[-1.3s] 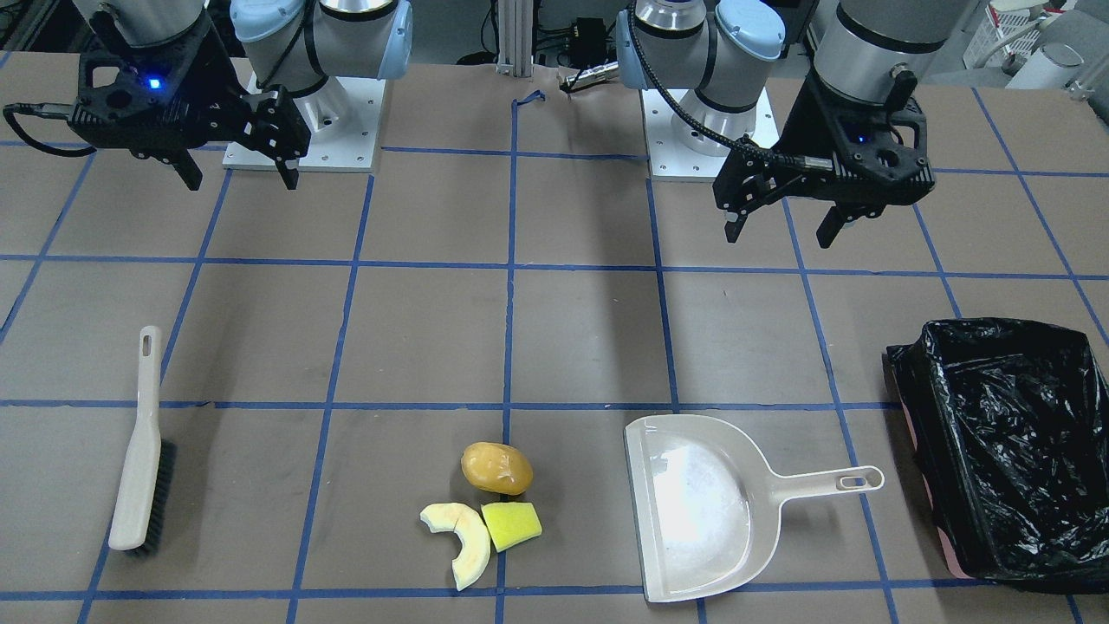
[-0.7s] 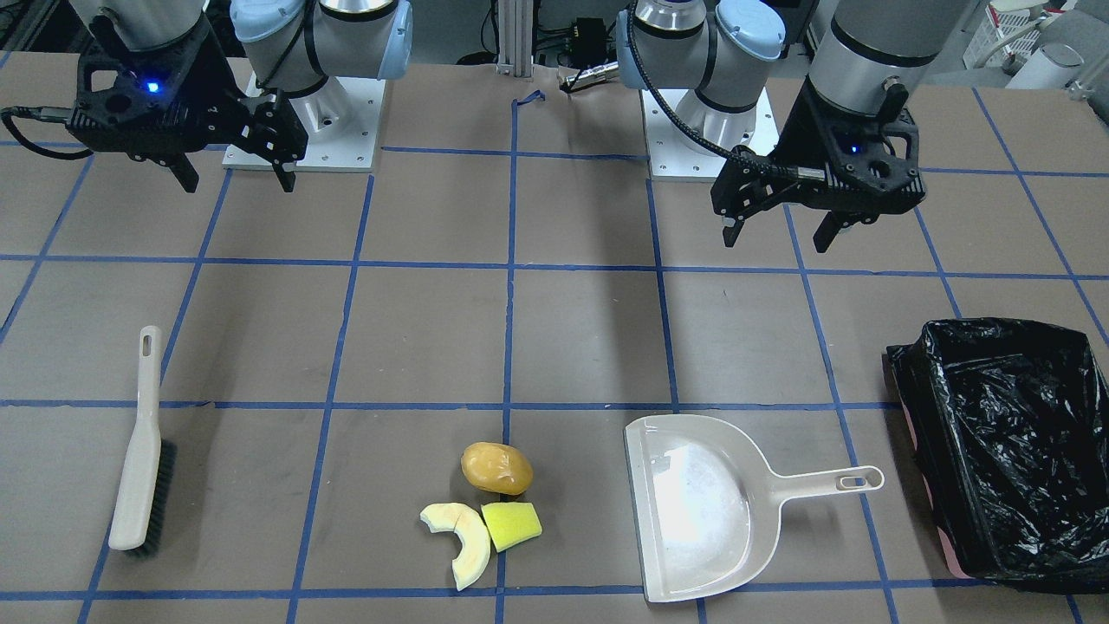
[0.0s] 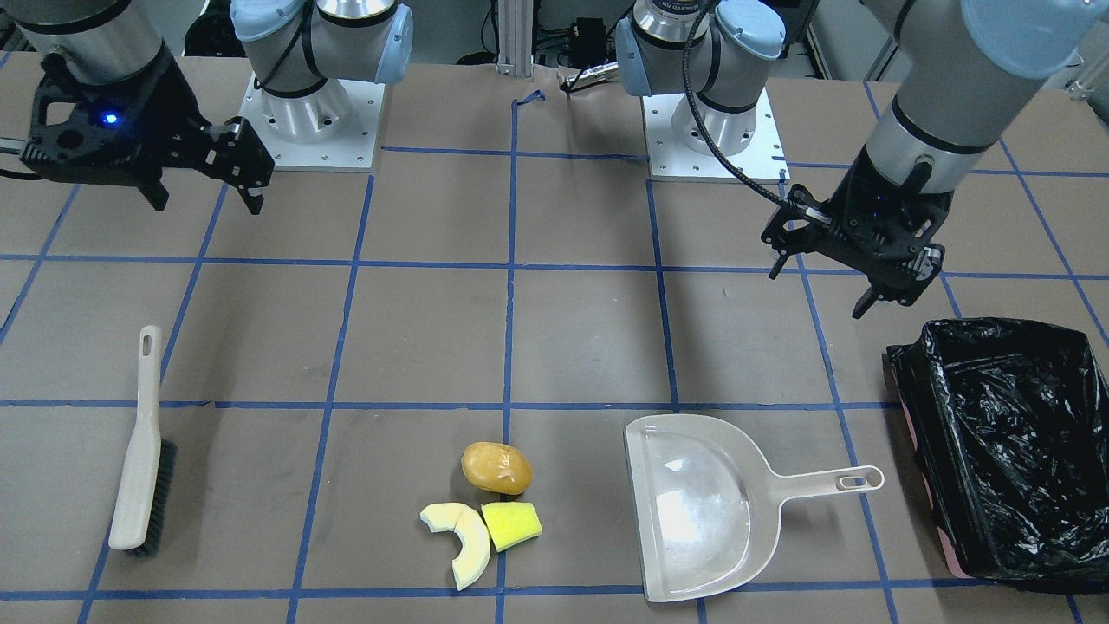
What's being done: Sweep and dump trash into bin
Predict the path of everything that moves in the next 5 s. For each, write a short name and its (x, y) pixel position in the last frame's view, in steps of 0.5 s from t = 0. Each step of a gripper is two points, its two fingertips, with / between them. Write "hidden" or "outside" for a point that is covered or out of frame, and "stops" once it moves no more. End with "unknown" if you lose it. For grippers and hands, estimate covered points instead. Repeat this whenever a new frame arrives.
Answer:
robot's left gripper: (847, 310)/(771, 275) (853, 403)/(801, 340) (858, 463)/(827, 394) (855, 501)/(831, 432) (868, 514)/(844, 445) (854, 516)/(828, 449) (837, 515)/(813, 449) (829, 509)/(811, 455) (821, 495)/(812, 470) stops
robot's right gripper: (258, 211)/(171, 207) (169, 270)/(84, 264) (130, 320)/(51, 320) (152, 341)/(80, 348) (175, 354)/(108, 371) (189, 361)/(127, 377) (191, 363)/(134, 375) (187, 365)/(139, 372) (183, 367)/(153, 370) (174, 366)/(168, 367) (175, 365)/(169, 366)

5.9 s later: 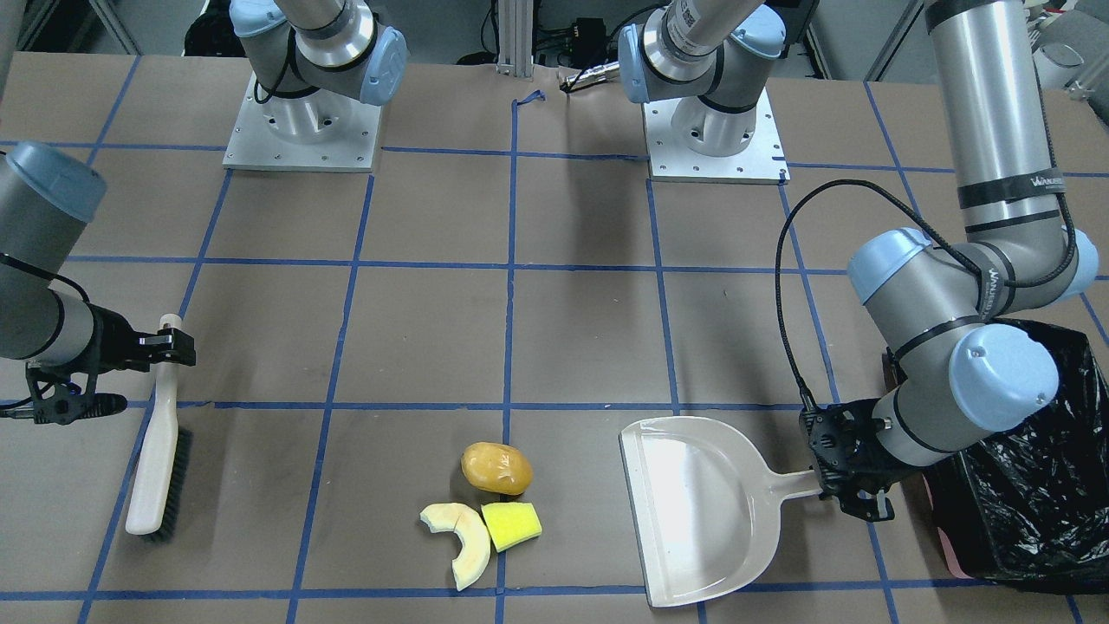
white hand brush: (159, 447) (159, 447) (159, 447) (176, 455) (198, 466) (245, 473) (309, 475) (357, 474) (403, 473) (432, 469) (460, 466)
yellow sponge piece: (511, 523) (511, 523) (511, 523) (511, 523) (511, 523) (511, 523) (511, 523) (511, 523) (512, 524) (521, 529) (535, 537)
robot's right gripper: (193, 359)/(153, 364) (194, 354)/(156, 358) (192, 352)/(161, 354) (185, 354)/(168, 356) (209, 365)/(191, 365) (277, 375)/(259, 375) (353, 379)/(336, 378) (407, 380)/(391, 378) (441, 381)/(424, 378) (467, 381)/(450, 378) (500, 384)/(483, 380)

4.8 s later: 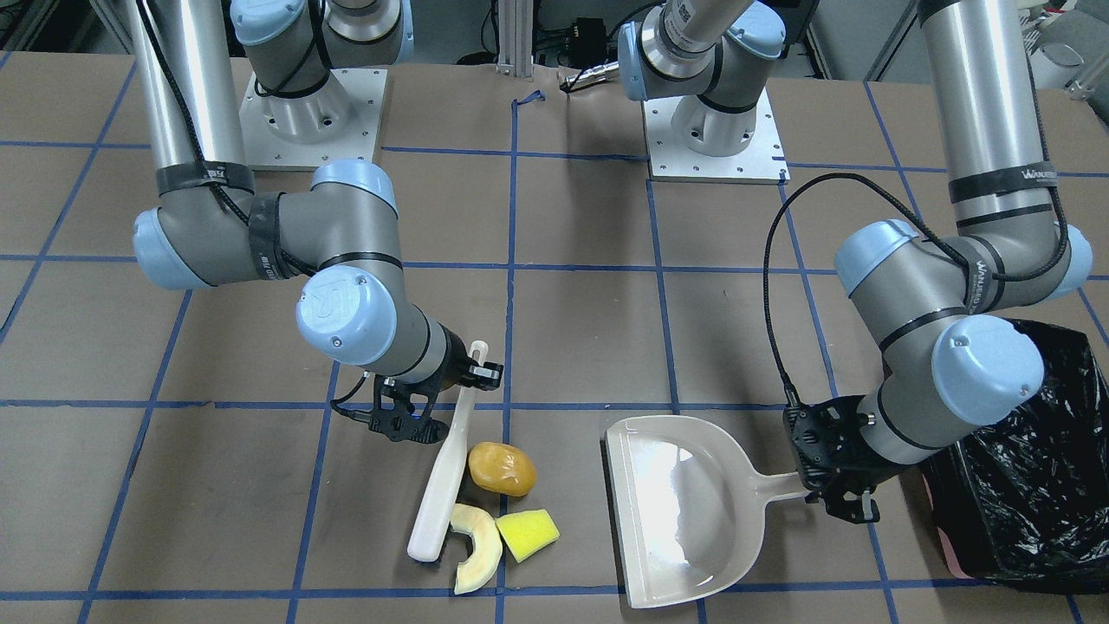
white hand brush: (449, 466) (476, 466) (510, 470) (543, 475) (585, 473) (633, 468) (669, 453) (680, 440) (667, 429) (655, 418) (479, 437)
orange-brown potato: (501, 468) (524, 459) (555, 458) (587, 458) (633, 469) (688, 487) (705, 487) (708, 484) (700, 481) (691, 478) (716, 480)
pale curved melon slice: (473, 544) (485, 554) (502, 562) (520, 570) (557, 576) (605, 579) (635, 558) (650, 548) (654, 548) (658, 548) (691, 558)
yellow sponge piece: (527, 532) (545, 543) (565, 553) (585, 563) (623, 566) (671, 563) (695, 554) (703, 550) (700, 551) (697, 551) (728, 555)
robot's right gripper: (485, 381)/(469, 378) (513, 383)/(497, 379) (537, 385)/(521, 381) (576, 395)/(560, 391) (621, 394)/(604, 390) (666, 389)/(649, 385) (709, 370)/(692, 366) (732, 355)/(715, 350) (739, 336)/(721, 331) (713, 329)/(695, 322) (559, 349)/(541, 343)

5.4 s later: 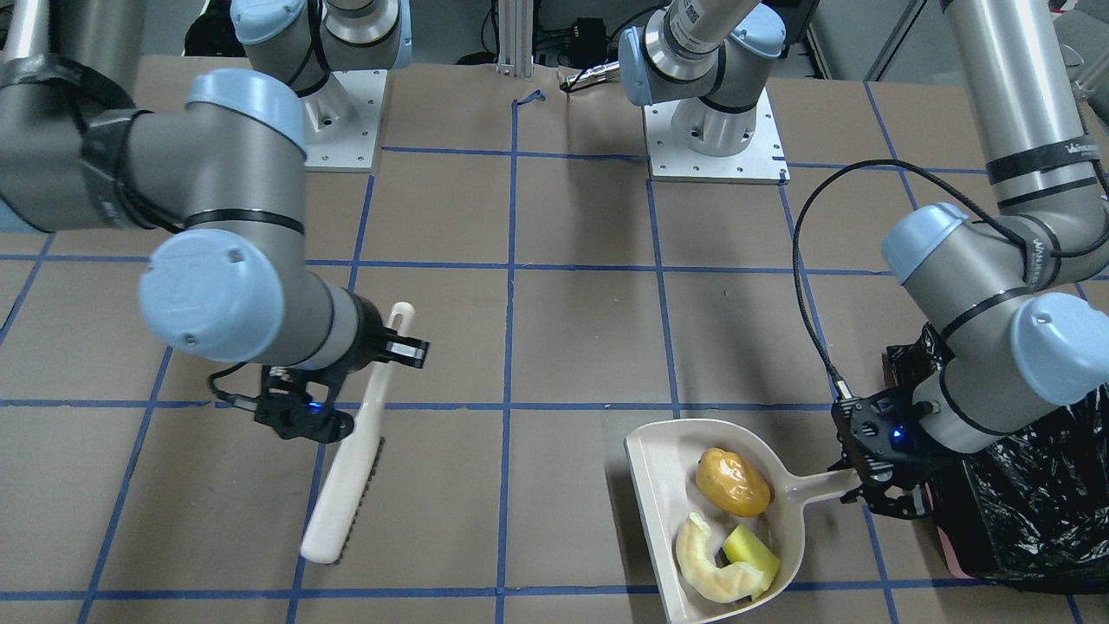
white hand brush: (353, 451) (222, 443) (129, 442) (121, 452) (114, 463) (109, 472) (115, 473) (119, 473) (123, 473) stops
white dustpan: (728, 513) (846, 497) (944, 473) (998, 433) (1052, 392) (1096, 360) (1098, 358) (1100, 358) stops
orange-brown potato: (733, 482) (844, 457) (938, 429) (996, 393) (1053, 356) (1097, 328) (1090, 328) (1081, 330) (1072, 336) (1062, 342) (1029, 357)
pale curved melon slice: (714, 565) (843, 548) (949, 522) (1003, 479) (1056, 436) (1097, 402) (1092, 401) (1090, 402) (1091, 406) stops
yellow sponge piece: (750, 558) (872, 526) (957, 504) hidden hidden hidden (1107, 380) (1107, 382) (1107, 385) stops
robot's left gripper: (842, 499)/(831, 474) (955, 473)/(939, 448) (1087, 423)/(1065, 398) outside outside outside outside outside outside outside outside
robot's right gripper: (407, 351)/(388, 346) (222, 335)/(202, 333) (158, 348)/(138, 347) (146, 368)/(126, 368) (157, 375)/(138, 374) (149, 373)/(130, 372) (158, 375)/(140, 375) (163, 375)/(146, 375) (165, 375)/(147, 375) (166, 377)/(149, 377) (169, 379)/(139, 379)

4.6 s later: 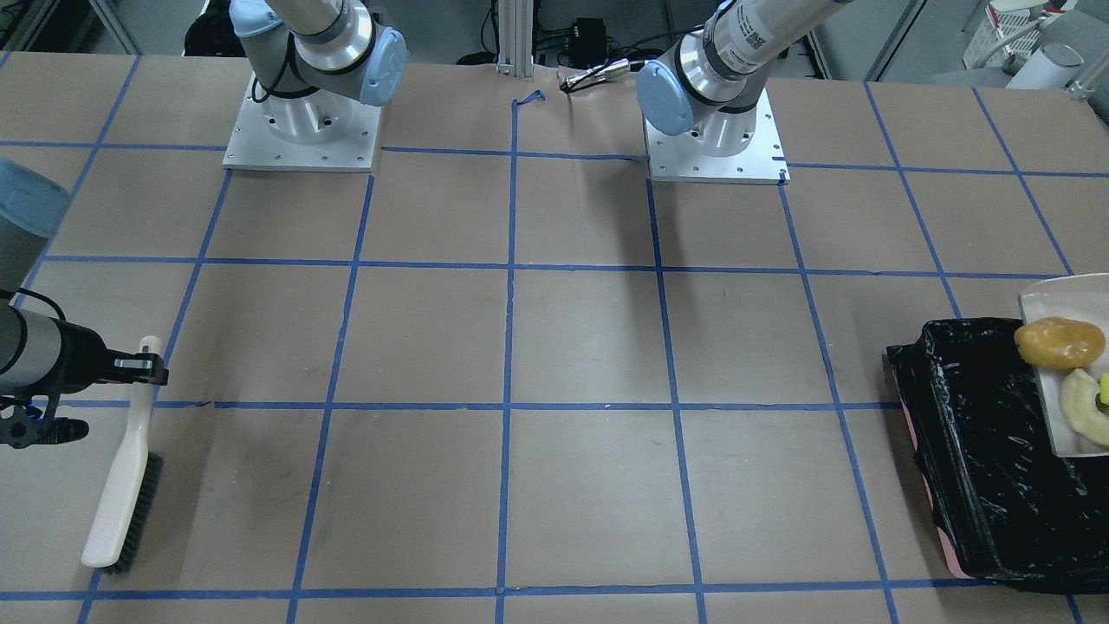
white dustpan: (1107, 361) (1107, 362) (1107, 364) (1107, 361) (1106, 358) (1105, 361) (1103, 369) (1063, 403) (922, 451) (783, 492) (722, 507)
orange-brown potato: (1059, 343) (1017, 363) (976, 381) (976, 381) (976, 381) (976, 382) (976, 383) hidden (976, 383) hidden hidden
pale curved melon slice: (1092, 411) (1094, 412) (1096, 413) (1063, 432) (1030, 451) (1004, 467) (985, 479) hidden (981, 482) stops
yellow sponge piece: (1107, 390) (1107, 394) (1107, 399) (1092, 394) (1078, 389) (1059, 390) (1034, 397) hidden hidden hidden hidden
robot's left gripper: outside outside outside outside outside outside outside outside (1103, 462)/(1089, 432) (906, 501)/(897, 472) (830, 526)/(827, 499)
robot's right gripper: (166, 377)/(149, 377) (172, 379)/(126, 379) (160, 374)/(93, 368) (127, 340)/(50, 333) (206, 348)/(126, 339) (248, 342)/(163, 338) (255, 317)/(169, 314) (271, 301)/(185, 301) (274, 293)/(189, 293) (283, 284)/(198, 285) (293, 282)/(207, 284)

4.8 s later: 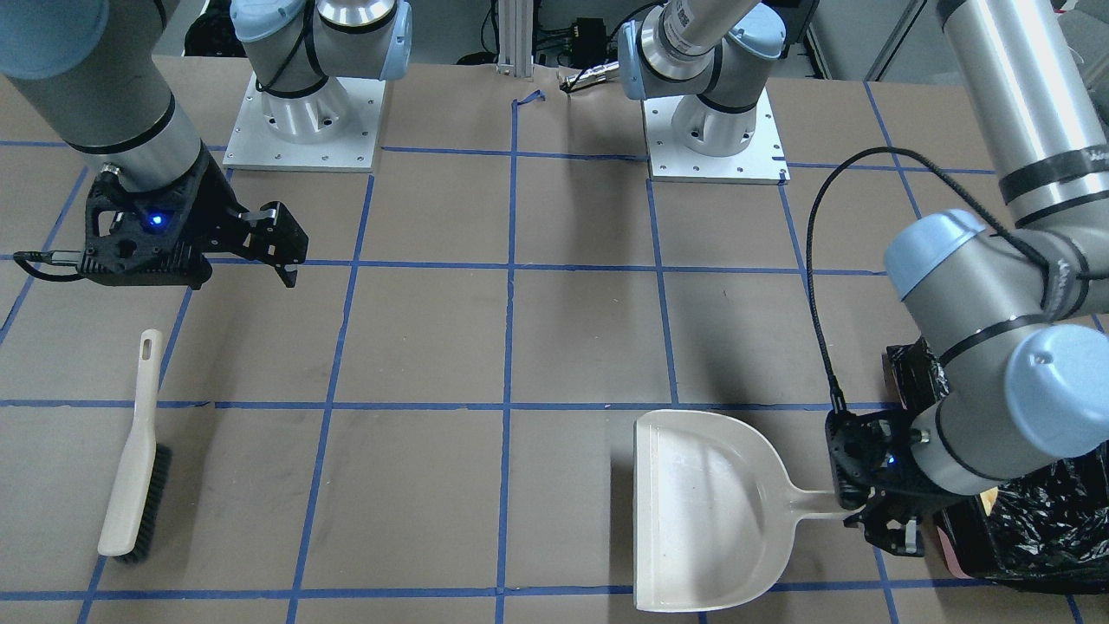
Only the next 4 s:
robot's left gripper: (848, 522)/(843, 494) (827, 527)/(826, 501) (824, 530)/(823, 504) (826, 522)/(826, 497) (829, 523)/(828, 491) (851, 534)/(839, 464) (875, 472)/(837, 401) (888, 364)/(815, 308) (849, 273)/(758, 246)

